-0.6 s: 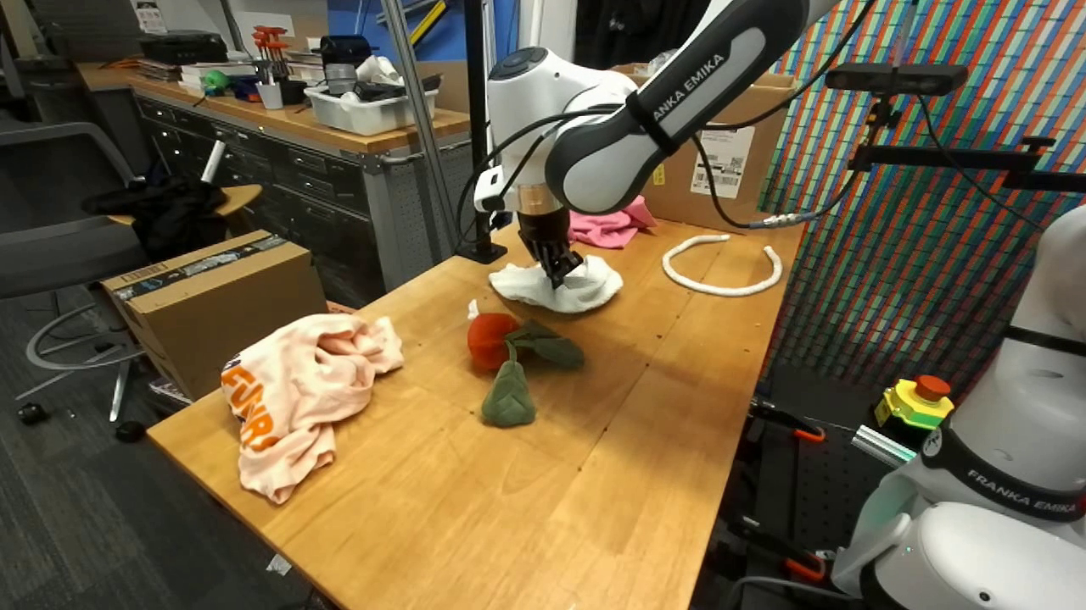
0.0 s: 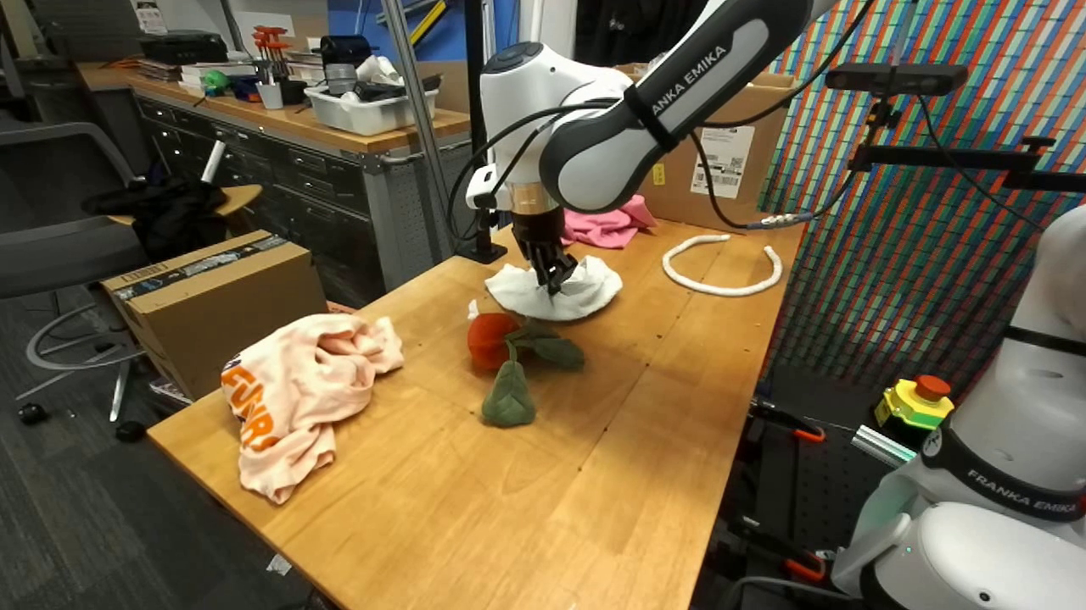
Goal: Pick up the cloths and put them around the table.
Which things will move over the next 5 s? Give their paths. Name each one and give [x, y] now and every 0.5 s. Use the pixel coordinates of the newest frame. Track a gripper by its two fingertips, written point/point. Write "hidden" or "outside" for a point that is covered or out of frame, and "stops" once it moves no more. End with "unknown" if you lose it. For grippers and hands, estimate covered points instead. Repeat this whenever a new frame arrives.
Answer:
red plush radish with green leaves: [518, 359] [518, 359] [518, 359] [518, 360] [520, 364] [523, 365] [527, 363] [533, 373] [540, 404] [546, 443] [562, 451]
gripper: [545, 282]/[555, 290] [532, 243]/[559, 268] [498, 253]/[535, 282] [470, 282]/[514, 310] [469, 311]/[513, 336] [475, 320]/[516, 343] [494, 331]/[516, 343] [512, 342]/[518, 345] [513, 379]/[520, 381] [510, 412]/[523, 417] [541, 361]/[587, 370]

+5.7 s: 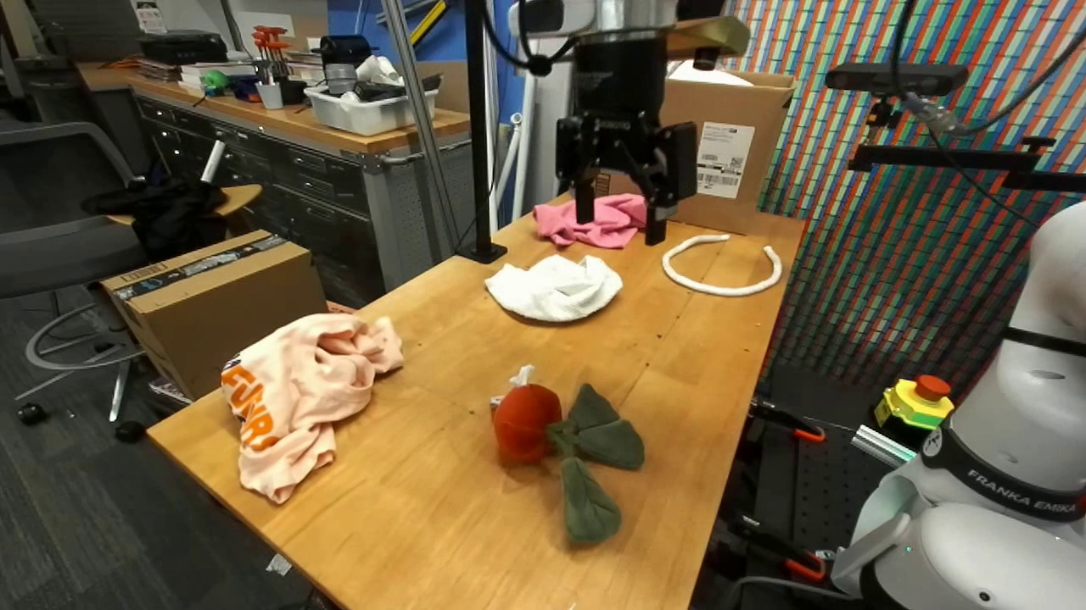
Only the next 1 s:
gripper: [588, 221]/[652, 240] [670, 173]/[730, 209] [764, 160]/[811, 197]

